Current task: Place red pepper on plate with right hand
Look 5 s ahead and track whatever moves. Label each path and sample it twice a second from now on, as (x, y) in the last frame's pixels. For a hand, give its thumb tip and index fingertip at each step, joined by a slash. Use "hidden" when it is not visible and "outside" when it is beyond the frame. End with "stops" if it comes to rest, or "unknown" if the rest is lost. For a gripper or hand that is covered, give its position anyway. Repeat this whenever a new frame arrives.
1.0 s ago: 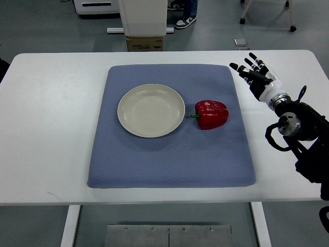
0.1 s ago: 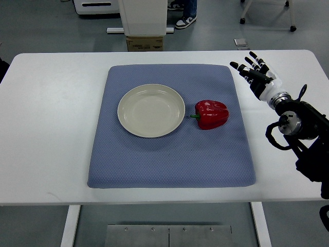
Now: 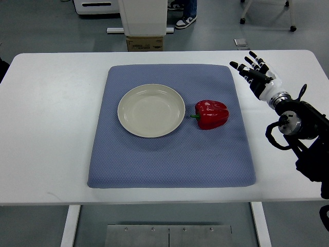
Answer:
red bell pepper: (211, 114) (211, 114) (211, 114) (211, 114) (211, 114) (211, 114) (211, 114) (208, 107) (202, 94) (193, 90) (179, 93)
right robot hand: (230, 63)/(250, 51) (232, 61)/(251, 49) (231, 59)/(250, 46) (222, 70)/(235, 45) (208, 93)/(208, 56) (207, 115)/(196, 76) (207, 128)/(192, 91) (205, 121)/(190, 89) (199, 108)/(187, 79) (189, 103)/(180, 76) (174, 106)/(167, 79)

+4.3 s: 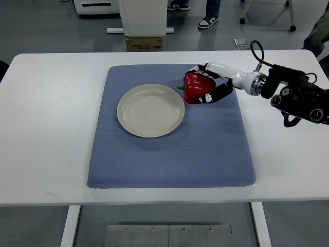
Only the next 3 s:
red bell pepper: (199, 88) (185, 92) (171, 96) (157, 99) (154, 101) (155, 104) (155, 104)
right robot hand: (196, 101)/(186, 74) (181, 104)/(173, 78) (166, 108)/(159, 81) (152, 111)/(146, 85) (148, 112)/(143, 86) (148, 113)/(141, 80) (169, 81)/(173, 51)

